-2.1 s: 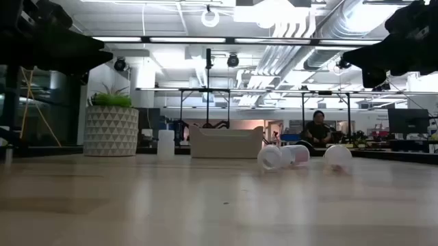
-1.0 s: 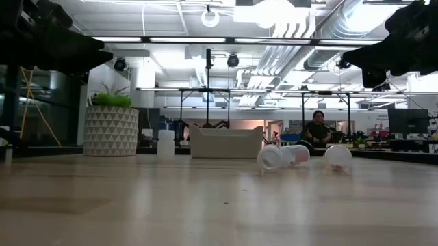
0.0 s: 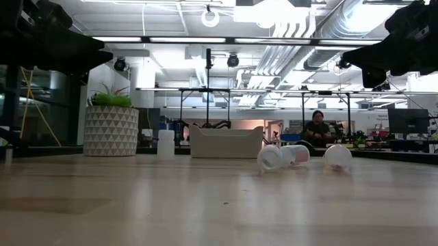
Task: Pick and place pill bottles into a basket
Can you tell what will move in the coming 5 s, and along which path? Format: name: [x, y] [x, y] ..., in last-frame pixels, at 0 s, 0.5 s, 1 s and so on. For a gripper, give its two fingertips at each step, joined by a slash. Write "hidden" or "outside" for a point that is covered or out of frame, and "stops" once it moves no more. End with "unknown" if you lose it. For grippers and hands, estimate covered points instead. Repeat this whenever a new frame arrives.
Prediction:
robot's right gripper: [343, 58]/[343, 58] [343, 58]/[343, 58] [343, 58]/[343, 58] [344, 50]/[344, 50] [340, 41]/[340, 41] [322, 32]/[324, 50] [299, 55]/[308, 65] [301, 102]/[321, 110] [313, 139]/[339, 140] [319, 158]/[346, 156] [320, 164]/[344, 162]

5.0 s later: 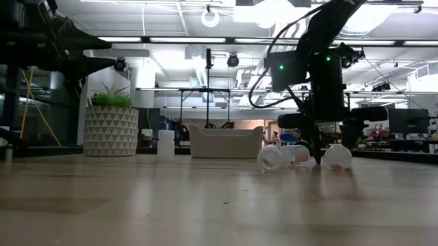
small yellowish pill bottle: [331, 156] hidden [310, 140] [246, 98] [245, 129] hidden hidden hidden hidden hidden hidden
pill bottle with pink label: [294, 155] [294, 155] [294, 155] [294, 155] [294, 155] [294, 155] [294, 155] [294, 155] [290, 153] [274, 143] [258, 132]
robot's right gripper: [320, 164]/[344, 162] [327, 164]/[338, 163] [296, 144]/[305, 144] [239, 98]/[245, 100] [239, 130]/[245, 133] [235, 129]/[246, 133] [203, 64]/[206, 72] [290, 104]/[275, 109] [299, 148]/[281, 146] [295, 159]/[280, 155] [284, 152]/[277, 150]

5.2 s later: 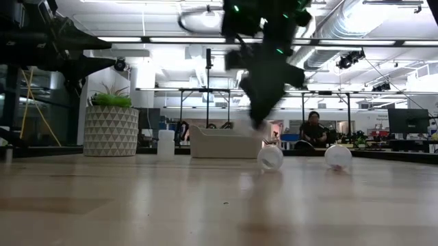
pill bottle with pink label: [252, 128] [236, 111] hidden hidden hidden hidden hidden hidden hidden hidden hidden
white capped pill bottle: [270, 158] [270, 158] [270, 158] [270, 158] [270, 158] [270, 158] [268, 158] [265, 157] [239, 135] [226, 115] [239, 121]
robot's right gripper: [252, 126]/[248, 125] [227, 101]/[234, 103] [231, 126]/[238, 129] [233, 132]/[243, 135] [207, 101]/[217, 108] [257, 94]/[239, 97] [280, 144]/[251, 141] [282, 162]/[255, 157] [265, 154]/[254, 151] [215, 104]/[219, 104] [231, 122]/[237, 125]

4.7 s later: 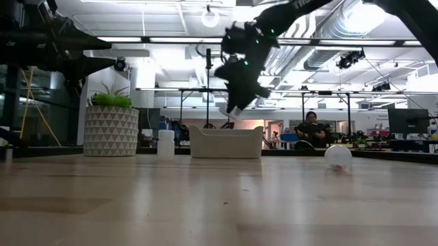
white capped pill bottle: [230, 111] [244, 128] hidden hidden hidden hidden hidden hidden hidden hidden hidden
translucent bottle with red pills: [338, 157] [338, 157] [338, 157] [338, 157] [338, 157] [338, 157] [341, 157] [295, 133] [211, 94] [217, 109] [215, 126]
robot's right gripper: [228, 112]/[233, 114] [237, 126]/[244, 128] [236, 126]/[248, 129] [209, 73]/[210, 86] [329, 102]/[306, 112] [353, 137]/[326, 142] [360, 160]/[332, 162] [333, 154]/[318, 155] [194, 82]/[196, 85] [213, 115]/[220, 119] [209, 123]/[219, 129]

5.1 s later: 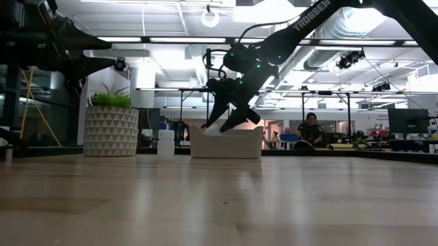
robot's left gripper: [114, 65]/[110, 46] [114, 65]/[110, 46] [114, 65]/[110, 46] [115, 64]/[110, 47] [117, 54]/[113, 37] [143, 6]/outside [166, 45]/[177, 26] [155, 63]/[168, 52] [157, 101]/[166, 103] [166, 117]/[174, 114] [168, 132]/[173, 132]
robot's right gripper: [208, 122]/[219, 129] [200, 41]/[204, 51] [277, 16]/[276, 20] [343, 32]/[342, 33] [338, 44]/[338, 44] [338, 46]/[338, 46] [338, 48]/[338, 48] [338, 54]/[338, 54] [338, 57]/[338, 57] [338, 60]/[337, 60] [338, 62]/[338, 62]

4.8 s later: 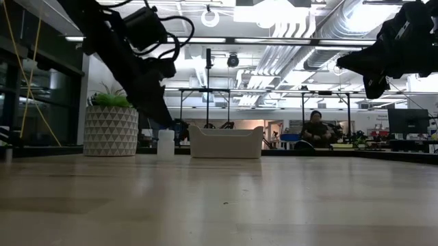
plain white pill bottle: [166, 145] [166, 145] [172, 141] [192, 126] [201, 122] hidden hidden hidden hidden hidden hidden
robot's left gripper: [166, 126]/[172, 125] [166, 139]/[171, 140] [178, 128]/[181, 127] [211, 81]/[217, 81] [198, 115]/[205, 114] [195, 115]/[205, 115] [190, 94]/[200, 85] [110, 70]/[122, 57] outside outside outside

